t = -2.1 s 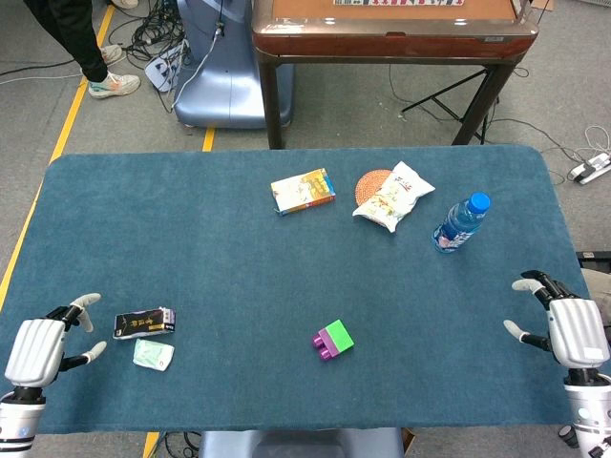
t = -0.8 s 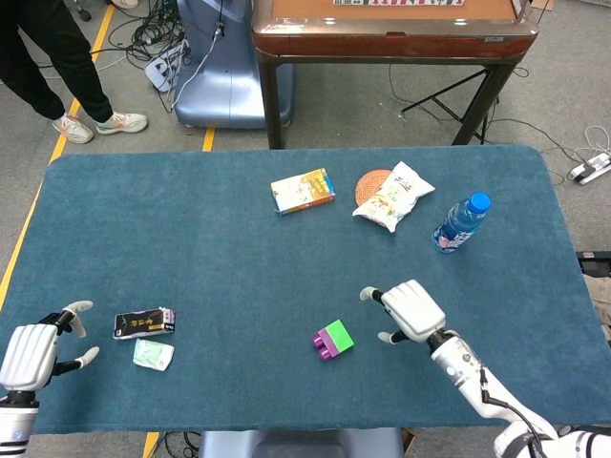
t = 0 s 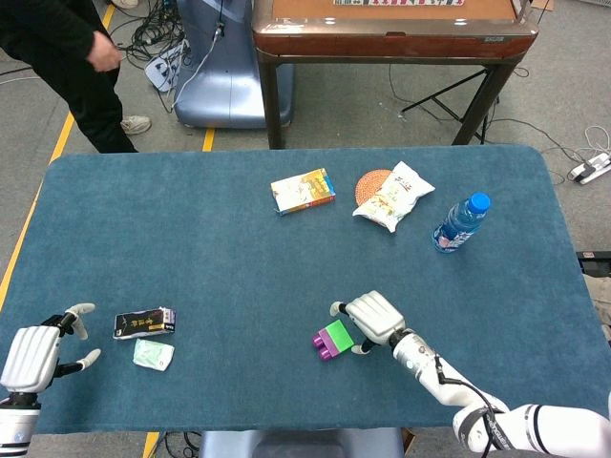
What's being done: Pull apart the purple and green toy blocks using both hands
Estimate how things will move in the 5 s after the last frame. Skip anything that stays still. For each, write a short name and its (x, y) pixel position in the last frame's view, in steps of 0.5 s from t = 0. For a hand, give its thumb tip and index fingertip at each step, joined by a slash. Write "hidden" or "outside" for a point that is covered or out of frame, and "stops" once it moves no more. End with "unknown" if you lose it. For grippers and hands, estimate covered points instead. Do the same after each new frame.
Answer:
purple toy block: (325, 344) (325, 344) (325, 342) (329, 311) (326, 280) (300, 262) (279, 260) (268, 259) (260, 259) stops
green toy block: (338, 337) (338, 337) (338, 334) (345, 304) (344, 272) (318, 255) (297, 254) (285, 254) (278, 255) (276, 257) (274, 258)
left hand: (99, 351)/(95, 306) (101, 354)/(97, 309) (106, 354)/(101, 308) (130, 338)/(120, 283) (196, 322)/(193, 260) (239, 309)/(234, 248) (251, 293)/(241, 236) (261, 289)/(251, 234) (264, 283)/(254, 233) (263, 281)/(252, 236) (265, 281)/(255, 241)
right hand: (352, 349)/(332, 313) (348, 354)/(328, 317) (347, 349)/(332, 317) (353, 321)/(340, 285) (351, 291)/(338, 251) (325, 274)/(313, 234) (304, 273)/(292, 235) (291, 273)/(282, 235) (282, 274)/(276, 236) (280, 276)/(274, 238) (278, 278)/(273, 239)

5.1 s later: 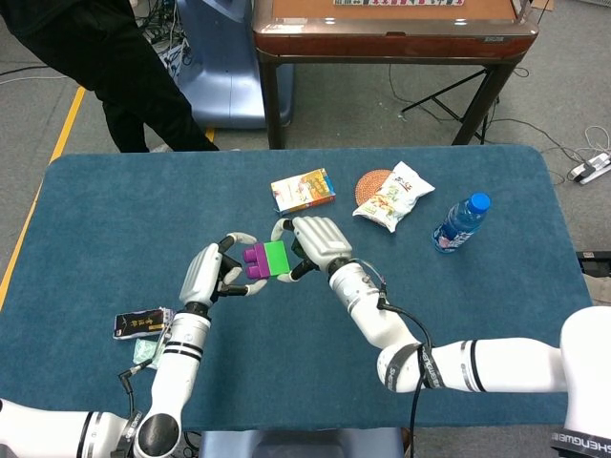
purple toy block: (256, 261) (257, 263) (256, 265) (257, 265) (256, 265) (255, 268) (265, 282) (267, 287) (252, 275) stops
green toy block: (274, 259) (275, 260) (275, 261) (276, 261) (279, 260) (291, 260) (316, 260) (338, 268) (346, 280) stops
left hand: (265, 281)/(256, 241) (267, 282)/(258, 245) (269, 283)/(259, 247) (269, 283)/(258, 247) (268, 283)/(257, 247) (267, 286)/(256, 249) (275, 300)/(267, 264) (281, 312)/(275, 267) (252, 305)/(244, 250) (178, 307)/(170, 257) (91, 332)/(82, 284)
right hand: (278, 278)/(273, 239) (279, 279)/(273, 241) (278, 280)/(273, 242) (280, 279)/(275, 242) (285, 279)/(279, 241) (298, 277)/(293, 241) (323, 276)/(318, 241) (340, 276)/(330, 229) (356, 275)/(342, 208) (408, 277)/(398, 213) (475, 290)/(469, 237)

